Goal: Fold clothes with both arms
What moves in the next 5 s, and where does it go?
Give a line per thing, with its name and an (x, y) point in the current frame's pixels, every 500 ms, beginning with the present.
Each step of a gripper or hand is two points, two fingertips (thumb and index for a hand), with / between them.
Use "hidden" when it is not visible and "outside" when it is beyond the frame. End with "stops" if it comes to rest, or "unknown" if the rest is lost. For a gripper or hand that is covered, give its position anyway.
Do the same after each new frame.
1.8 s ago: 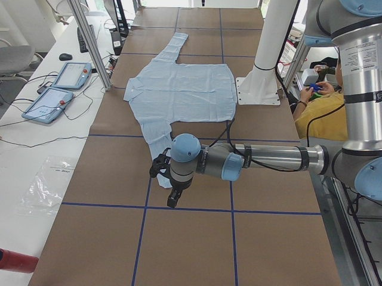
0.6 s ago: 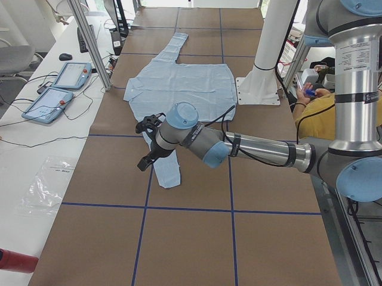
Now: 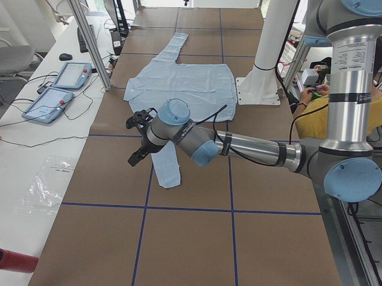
hand on the right: (318, 92)/(317, 86) (317, 92)/(316, 85) (316, 92)/(317, 86) (314, 94)/(314, 88) (312, 95)/(311, 90) (312, 96)/(312, 91) (312, 98)/(313, 93) (310, 98)/(311, 94) (307, 99)/(307, 94) (304, 99)/(302, 95) (297, 99)/(294, 95)
robot's right gripper: (186, 6)/(184, 2) (179, 23)/(180, 19) (177, 31)/(177, 27) (176, 34)/(176, 30) (176, 36)/(177, 31) (176, 36)/(177, 33) (176, 34)/(176, 34) (168, 29)/(168, 29) (161, 44)/(161, 44) (156, 63)/(156, 63) (156, 81)/(156, 81)

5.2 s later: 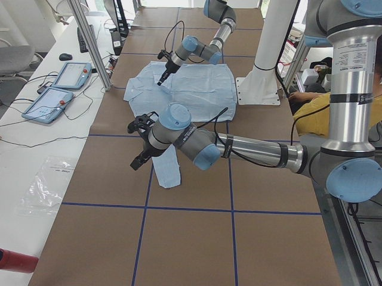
robot's left gripper: (136, 167)/(152, 153) (135, 166)/(151, 152) (143, 166)/(156, 152) (161, 181)/(168, 166) (171, 186)/(176, 172) (175, 186)/(179, 172) (176, 184)/(179, 174) (176, 182)/(178, 177) (177, 181)/(177, 179) (178, 168)/(178, 168) (171, 127)/(171, 127)
robot's right gripper: (158, 85)/(158, 85) (154, 83)/(158, 78) (144, 52)/(148, 46) (157, 24)/(158, 18) (168, 18)/(167, 13) stops

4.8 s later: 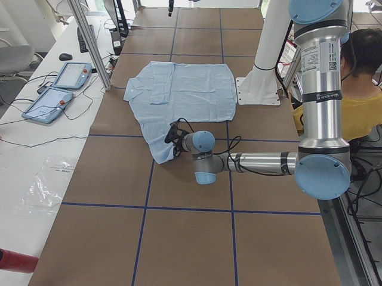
hand on the right: outside (325, 90)/(323, 86) (321, 94)/(318, 90) stops
robot's left gripper: (175, 146)/(175, 145) (160, 95)/(160, 94) (158, 64)/(158, 64) (168, 64)/(168, 64) (180, 69)/(181, 68) (182, 73)/(187, 63) (184, 78)/(190, 67) (192, 103)/(197, 91) (210, 117)/(212, 105) (221, 122)/(222, 110) (228, 122)/(228, 112)
robot's right gripper: (170, 17)/(169, 12) (169, 17)/(169, 12) (169, 17)/(169, 12) (169, 17)/(169, 12) (168, 17)/(169, 12) (171, 21)/(172, 17) (183, 36)/(185, 31) (207, 51)/(209, 46) (216, 56)/(218, 50) stops

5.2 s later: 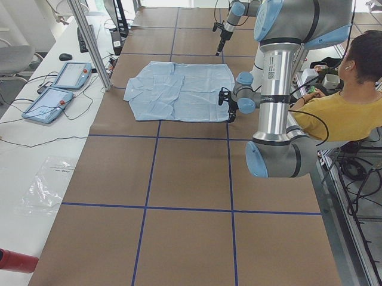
robot's left gripper: (228, 122)/(229, 113) (229, 122)/(229, 114) (229, 120)/(229, 117) (228, 117)/(228, 117) (228, 111)/(228, 111) stops
robot's right gripper: (216, 56)/(218, 51) (216, 56)/(218, 51) (216, 56)/(218, 51) (216, 56)/(218, 51) (218, 59)/(220, 54) (222, 63)/(223, 59) (225, 65)/(226, 62) (226, 66)/(226, 64) (226, 68)/(226, 65) (225, 67)/(225, 66) (223, 65)/(223, 65)

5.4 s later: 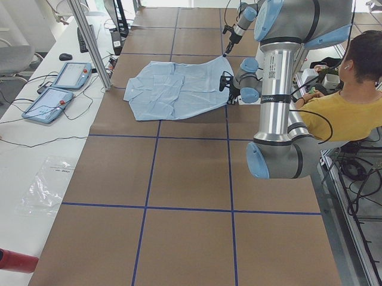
robot's left gripper: (228, 103)/(228, 103) (244, 82)/(244, 82) (229, 79)/(229, 79) (195, 81)/(195, 81) (174, 88)/(174, 88) (163, 105)/(163, 105) (161, 113)/(161, 113) (161, 114)/(161, 113) (167, 111)/(170, 102) (183, 119)/(187, 107) (194, 121)/(198, 109)
robot's right gripper: (224, 56)/(224, 56) (235, 37)/(235, 37) (224, 36)/(224, 36) (199, 35)/(199, 35) (178, 45)/(178, 45) (170, 54)/(170, 54) (169, 59)/(169, 59) (169, 60)/(170, 59) (168, 59)/(171, 53) stops

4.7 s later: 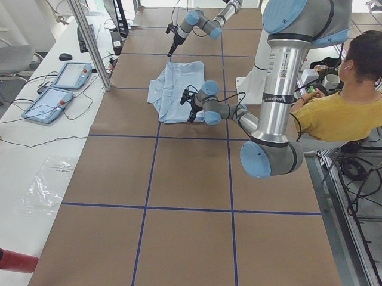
light blue shirt: (178, 93) (178, 93) (178, 93) (176, 95) (171, 100) (163, 107) (158, 112) stops
robot's left gripper: (188, 120)/(192, 108) (197, 121)/(201, 110) (200, 117)/(201, 114) (196, 116)/(196, 116) (160, 128)/(160, 128) (125, 126)/(125, 126) (112, 124)/(114, 122) (116, 126)/(125, 117) stops
robot's right gripper: (168, 57)/(172, 50) (168, 57)/(172, 51) (168, 57)/(172, 51) (169, 57)/(172, 51) (169, 58)/(172, 51) (169, 58)/(172, 51) (168, 59)/(172, 53) (162, 73)/(168, 68) (162, 84)/(170, 80) (162, 87)/(169, 83) (161, 89)/(167, 85)

